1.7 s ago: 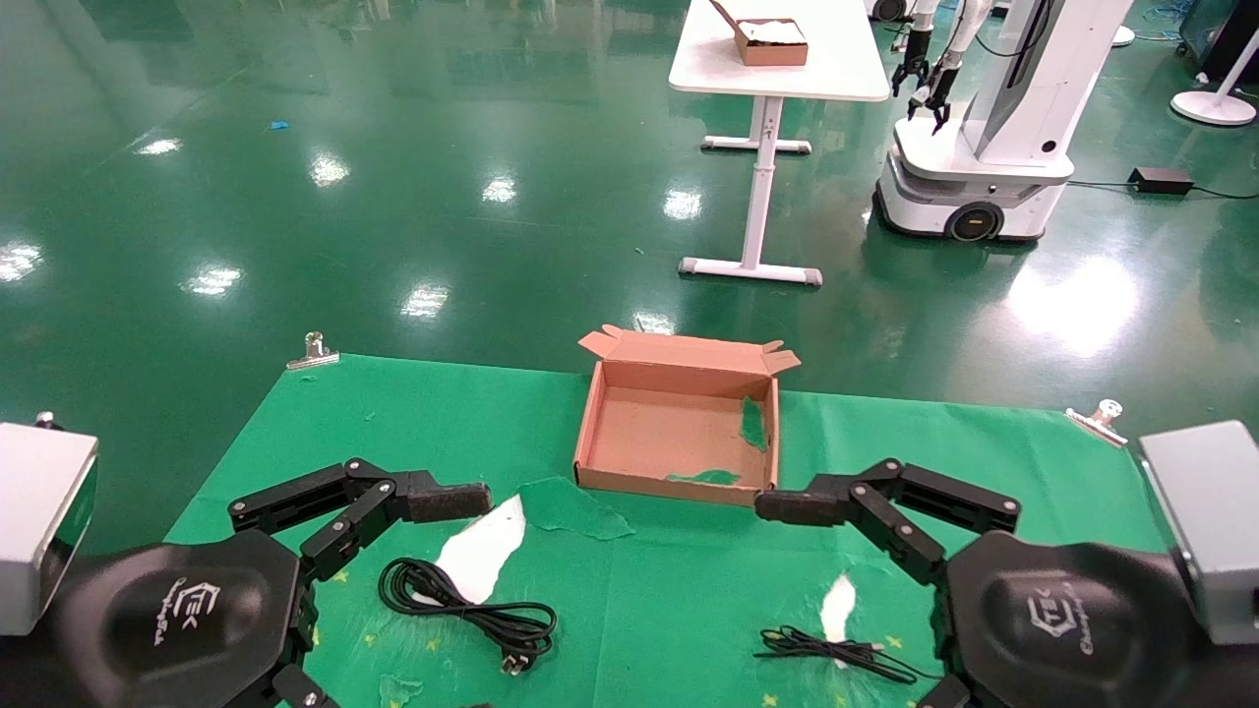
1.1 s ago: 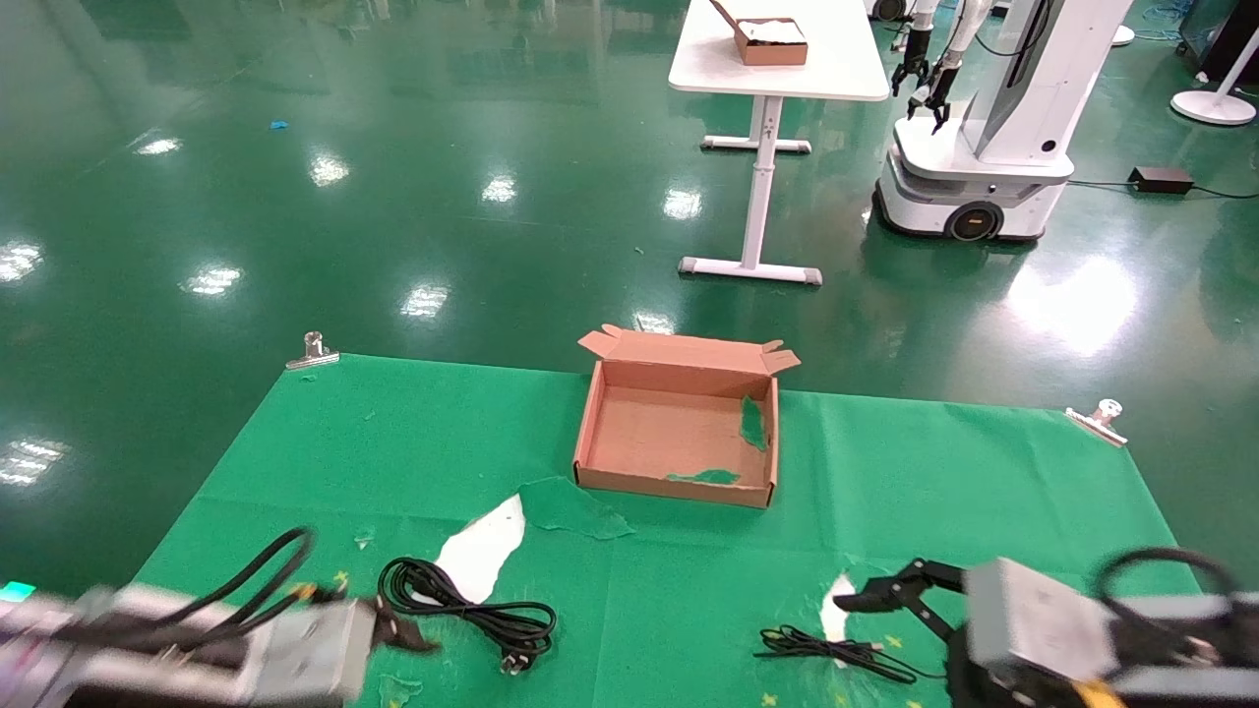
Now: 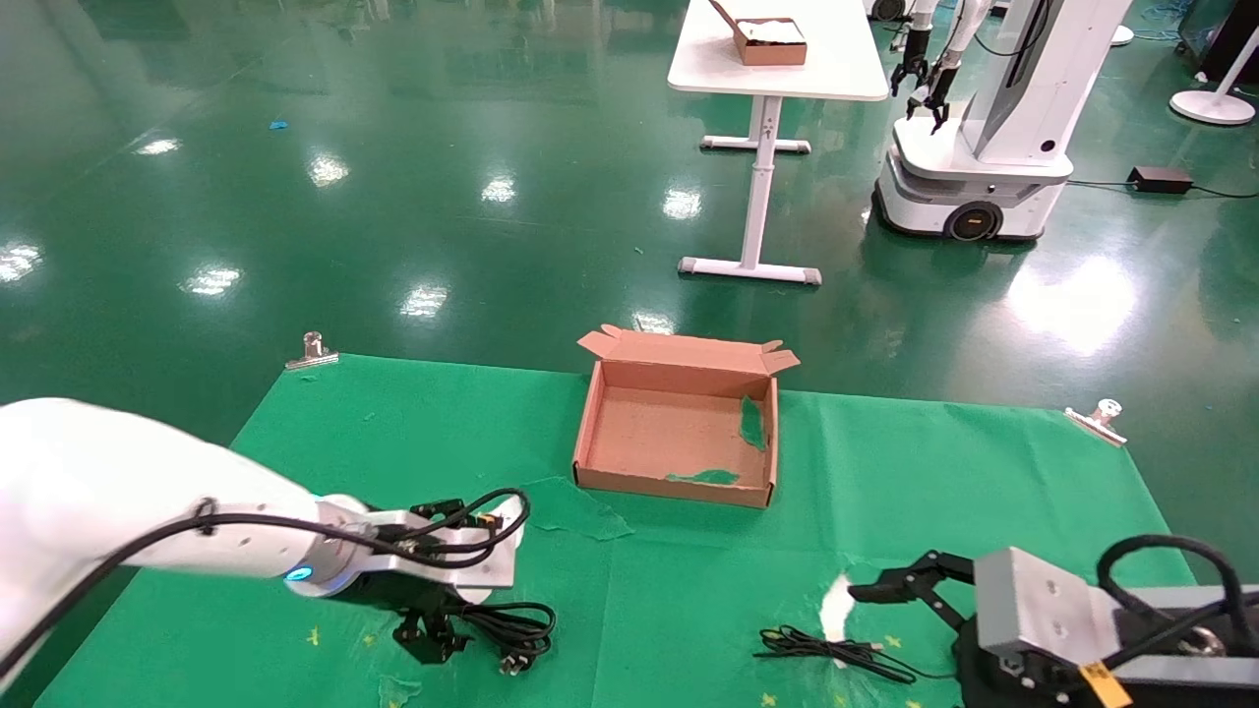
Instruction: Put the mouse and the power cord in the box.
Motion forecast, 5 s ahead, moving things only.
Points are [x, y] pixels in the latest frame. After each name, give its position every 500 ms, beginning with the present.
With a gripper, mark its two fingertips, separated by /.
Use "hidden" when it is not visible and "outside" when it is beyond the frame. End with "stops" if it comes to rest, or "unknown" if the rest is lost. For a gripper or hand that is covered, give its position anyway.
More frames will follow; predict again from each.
black coiled power cord: [468, 612] [468, 612] [468, 612] [474, 608] [474, 608] [476, 605] [477, 602] [480, 591] [485, 571] [486, 568] [547, 482]
black wired mouse: [999, 647] [999, 647] [999, 647] [999, 647] [999, 647] [999, 647] [999, 647] [999, 647] [999, 647] [999, 647] [982, 589]
robot's left gripper: [463, 639]/[476, 559] [466, 623]/[479, 548] [465, 615]/[478, 541] [466, 609]/[478, 535] [467, 608]/[479, 535] [467, 608]/[479, 535] [468, 607]/[479, 536] [471, 600]/[480, 544] [477, 586]/[481, 558] [478, 569]/[479, 559] [574, 468]/[574, 457]
robot's right gripper: outside/[857, 596] outside/[869, 601] outside/[852, 615] outside/[853, 627] [849, 678]/[837, 586] [837, 663]/[823, 581] [840, 661]/[827, 582] [835, 656]/[824, 591] [828, 641]/[823, 607] [826, 626]/[825, 616] [857, 519]/[856, 513]

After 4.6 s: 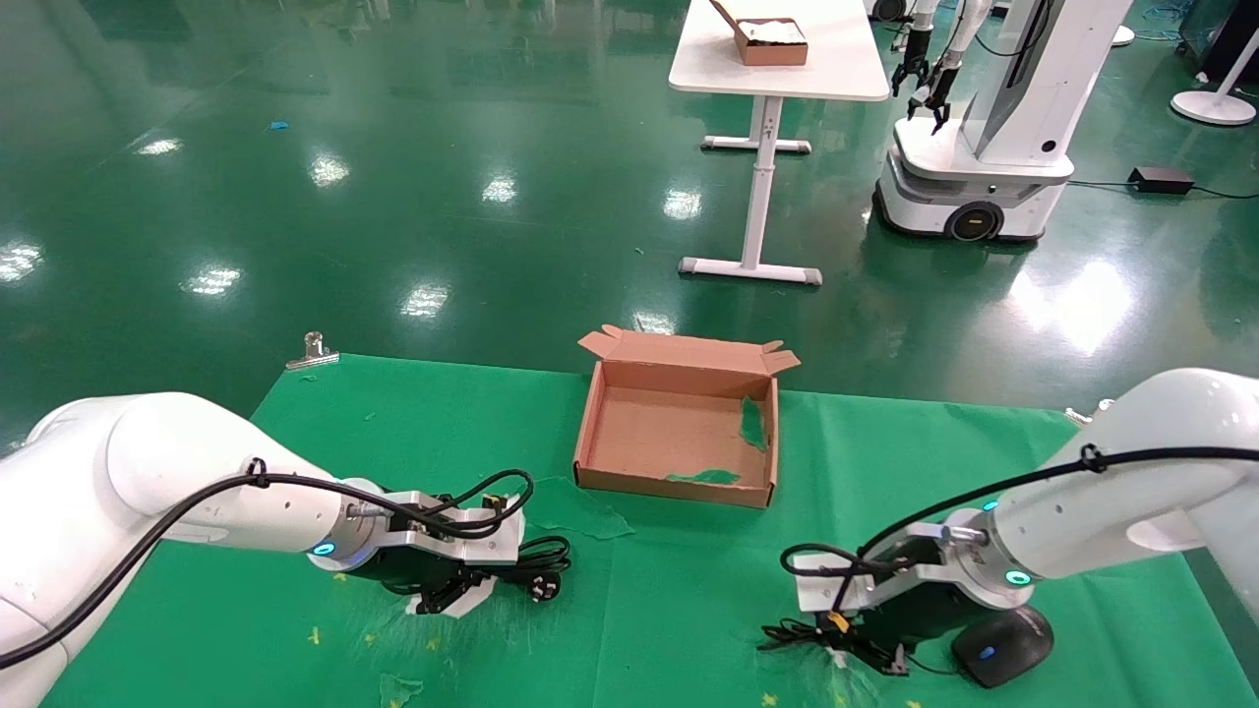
black coiled power cord: [486, 568] [586, 467] [735, 412] [694, 426] [675, 462] stops
black wired mouse: [999, 647] [965, 557] [911, 446] [964, 510] [891, 456] [762, 452] [633, 448] [635, 411] [637, 374] [643, 451] [654, 452]
robot's left gripper: [480, 558]/[481, 548] [617, 446]/[617, 435] [695, 414]/[697, 404] [682, 414]/[685, 403] [649, 403]/[652, 378] [474, 342]/[466, 289] [430, 348]/[417, 281] stops
robot's right gripper: [829, 616]/[828, 607] [870, 486]/[869, 480] [925, 381]/[926, 375] [913, 368]/[914, 361] [859, 347]/[860, 341] [720, 323]/[719, 317] [629, 353]/[629, 347] [642, 343]/[642, 338] [625, 325]/[626, 319] [683, 374]/[683, 368] [687, 379]/[688, 366]

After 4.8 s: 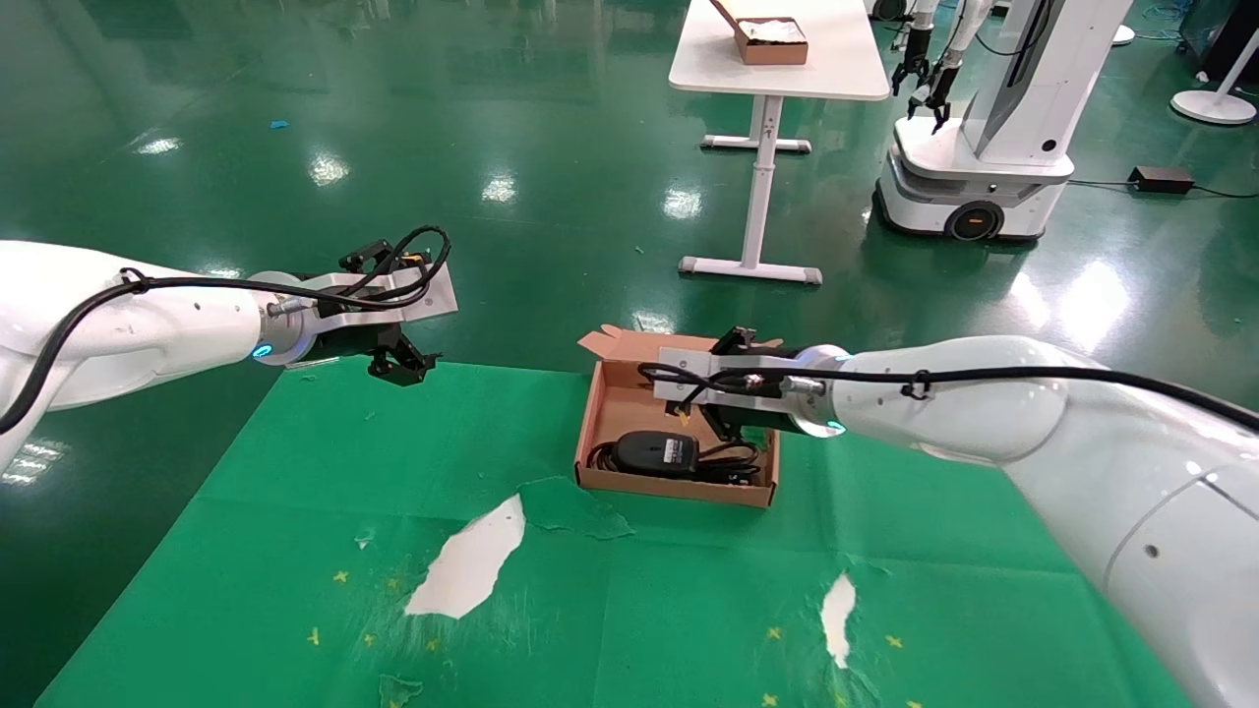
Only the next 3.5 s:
robot's left gripper: [430, 350]/[416, 280] [430, 350]/[417, 280] [430, 350]/[416, 280] [430, 350]/[417, 281] [491, 403]/[469, 337] [556, 449]/[523, 382] [566, 478]/[531, 399] [519, 582]/[498, 456]
robot's right gripper: [690, 377]/[691, 369] [678, 399]/[683, 371] [647, 470]/[668, 416] [636, 501]/[672, 430] [670, 527]/[706, 435] [749, 640]/[765, 488] [768, 677]/[778, 507] [768, 677]/[778, 507]

